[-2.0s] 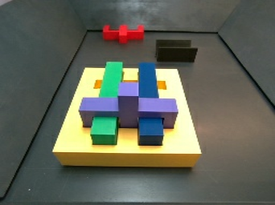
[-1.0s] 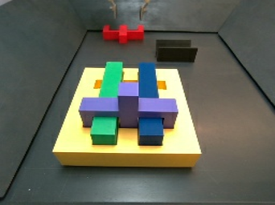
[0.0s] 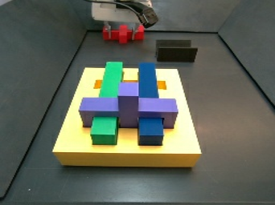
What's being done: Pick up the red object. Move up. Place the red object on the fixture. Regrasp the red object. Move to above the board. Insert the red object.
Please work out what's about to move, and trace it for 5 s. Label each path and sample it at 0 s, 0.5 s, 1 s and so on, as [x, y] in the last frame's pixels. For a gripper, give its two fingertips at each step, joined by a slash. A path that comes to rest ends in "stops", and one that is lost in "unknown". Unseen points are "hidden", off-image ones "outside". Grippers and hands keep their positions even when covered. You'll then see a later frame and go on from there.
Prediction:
red three-pronged block: [123, 34] [122, 33] [121, 33] [121, 32] [121, 26] [120, 19] [124, 19] [134, 15] [144, 13] [154, 10] [163, 10]
two-finger robot gripper: [110, 39]/[133, 40] [116, 39]/[128, 40] [116, 39]/[127, 39] [116, 38]/[126, 38] [115, 31]/[126, 31] [115, 24]/[126, 24] [119, 24]/[130, 24] [129, 19]/[140, 20] [139, 15]/[152, 15] [150, 10]/[163, 10] [159, 8]/[173, 8]

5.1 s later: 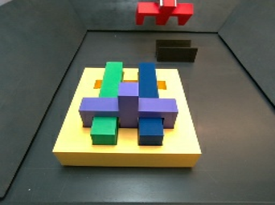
red three-pronged block: [165, 11] [176, 18] [178, 28] [180, 39] [179, 44] stops
two-finger robot gripper: [161, 7]/[175, 7] [172, 14]/[187, 14] [174, 25]/[188, 25] [177, 35]/[190, 36] [170, 36]/[198, 37] [172, 29]/[202, 31] [173, 29]/[202, 30] [172, 29]/[201, 30] [170, 34]/[200, 34] [169, 38]/[198, 38] [167, 41]/[195, 41]

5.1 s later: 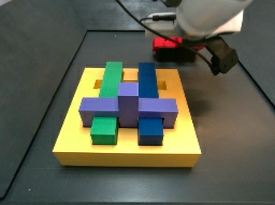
two-finger robot gripper: [167, 41]/[195, 42] [167, 43]/[195, 43] [170, 42]/[193, 42] [176, 42]/[189, 42] [175, 43]/[189, 43] [177, 42]/[191, 42] [179, 42]/[192, 42] outside outside outside outside

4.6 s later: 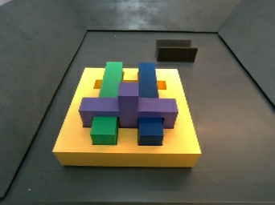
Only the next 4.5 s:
red three-pronged block: hidden [180, 0] [157, 1] [137, 8] [137, 38] [136, 50] [128, 53] [130, 61] [128, 65] [129, 67]
two-finger robot gripper: outside outside outside outside [127, 36]/[149, 36] [126, 42]/[148, 42] [118, 46]/[139, 46] [120, 54]/[140, 54] [119, 59]/[139, 59] [119, 59]/[140, 59]

